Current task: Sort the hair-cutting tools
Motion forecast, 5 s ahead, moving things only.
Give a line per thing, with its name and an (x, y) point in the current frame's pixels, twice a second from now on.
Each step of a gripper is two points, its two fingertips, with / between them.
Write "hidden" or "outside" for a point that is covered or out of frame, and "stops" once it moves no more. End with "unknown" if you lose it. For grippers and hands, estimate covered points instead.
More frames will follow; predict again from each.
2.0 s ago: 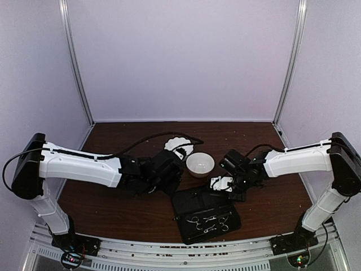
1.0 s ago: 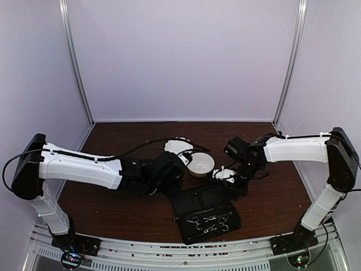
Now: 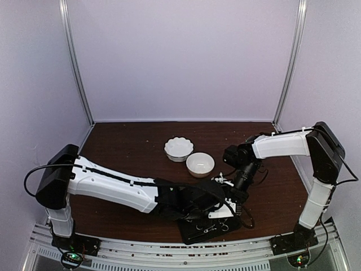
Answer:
thin black hair clip: hidden hidden hidden hidden hidden (217, 190) (221, 188) (224, 186) (228, 182) (235, 182) (237, 185)
robot's left gripper: (217, 204)/(217, 213) (213, 205)/(213, 209) (212, 202)/(211, 207) (209, 205)/(209, 207) (205, 204)/(205, 205) (201, 197)/(202, 198) (207, 194)/(208, 195) (211, 194)/(211, 195) (209, 190)/(213, 196) (198, 197)/(200, 199) (179, 210)/(180, 211)
robot's right gripper: (226, 214)/(225, 213) (227, 215)/(226, 214) (226, 214)/(226, 213) (228, 212)/(227, 208) (242, 166)/(243, 160) (250, 185)/(251, 178) (239, 187)/(240, 180) (236, 188)/(236, 183) (236, 186)/(236, 186) (246, 182)/(246, 182) (251, 185)/(251, 185)

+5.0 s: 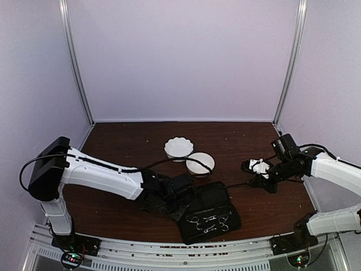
black zippered scissors case: (206, 212) (206, 212) (206, 212) (206, 212) (206, 212) (206, 212) (206, 213) (202, 210) (197, 206) stops
robot's left gripper: (179, 209)/(179, 210) (165, 191)/(166, 191) (157, 185)/(167, 188) (170, 202)/(176, 203) (168, 194)/(169, 194) (168, 193)/(176, 195) (169, 200)/(173, 200) (170, 196)/(171, 196) (162, 182)/(169, 184) (185, 189)/(192, 191) (188, 195)/(197, 197)

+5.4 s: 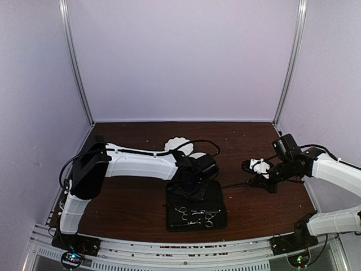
thin black hair clip: (237, 185) (233, 187) (228, 189) (222, 192) (216, 191) (212, 190) (209, 194) stops
robot's right gripper: (251, 185)/(251, 184) (250, 186)/(250, 186) (242, 189)/(242, 188) (233, 194)/(233, 194) (227, 191)/(227, 190) (223, 191)/(223, 191) (219, 194)/(219, 194) (220, 197)/(220, 197) (222, 195)/(222, 195) (221, 195)/(221, 194) (218, 196)/(218, 196)

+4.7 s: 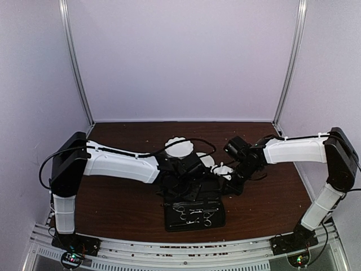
thin black hair clip: (208, 193) (205, 193) (202, 193) (198, 193) (196, 193) (195, 192) (195, 192) (195, 193) (194, 192) (199, 197) (199, 198)
robot's left gripper: (192, 195)/(193, 195) (190, 195)/(191, 195) (179, 189)/(187, 191) (151, 193)/(161, 194) (160, 196)/(165, 196) (160, 196)/(164, 196) (157, 181)/(166, 182) (162, 184)/(163, 184) (164, 177)/(165, 178) (168, 181)/(169, 181) (167, 182)/(168, 182)
robot's right gripper: (223, 193)/(224, 193) (215, 199)/(215, 199) (210, 199)/(210, 198) (209, 197)/(210, 196) (202, 195)/(202, 195) (201, 198)/(202, 195) (211, 183)/(213, 173) (218, 182)/(221, 173) (219, 167)/(222, 158) (211, 179)/(213, 172) (207, 188)/(207, 182)

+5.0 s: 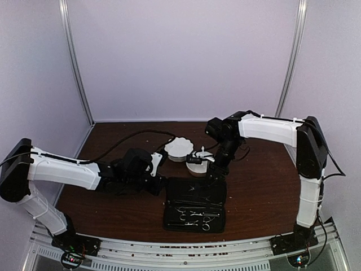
black zippered scissors case: (195, 205) (195, 209) (193, 218) (193, 219) (193, 219) (194, 210) (195, 202) stops
robot's left gripper: (167, 182)/(168, 182) (156, 178)/(165, 182) (146, 180)/(156, 183) (162, 198)/(169, 206) (187, 213)/(189, 226) (191, 220)/(191, 229) (198, 208)/(199, 214) (192, 180)/(197, 190) (154, 189)/(159, 195) (155, 197)/(159, 201) (162, 194)/(165, 198)
robot's right gripper: (207, 188)/(207, 182) (209, 201)/(208, 193) (215, 230)/(212, 219) (221, 216)/(216, 194) (234, 161)/(246, 144) (232, 170)/(238, 157) (234, 171)/(239, 157) (233, 192)/(233, 170) (213, 206)/(209, 189) (205, 211)/(201, 199) (206, 213)/(203, 203)

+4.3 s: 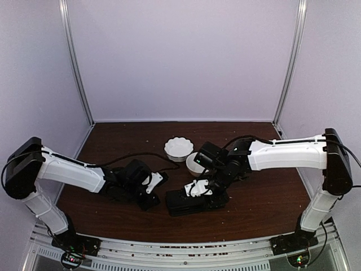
black zippered scissors case: (196, 201) (196, 201) (196, 200) (196, 200) (196, 200) (196, 200) (196, 200) (196, 200) (192, 204) (173, 211) (159, 212)
robot's left gripper: (155, 199)/(159, 203) (161, 195)/(165, 199) (163, 194)/(165, 196) (160, 196)/(161, 197) (163, 214)/(163, 214) (173, 219)/(173, 219) (173, 209)/(175, 214) (177, 179)/(183, 186) (175, 193)/(180, 198) (167, 212)/(172, 217) (156, 223)/(161, 233)
robot's right gripper: (205, 210)/(202, 198) (206, 213)/(203, 202) (205, 213)/(202, 204) (205, 212)/(203, 204) (205, 212)/(203, 204) (204, 211)/(203, 204) (210, 210)/(208, 197) (227, 208)/(226, 193) (225, 208)/(224, 195) (196, 205)/(194, 192) (176, 202)/(176, 181)

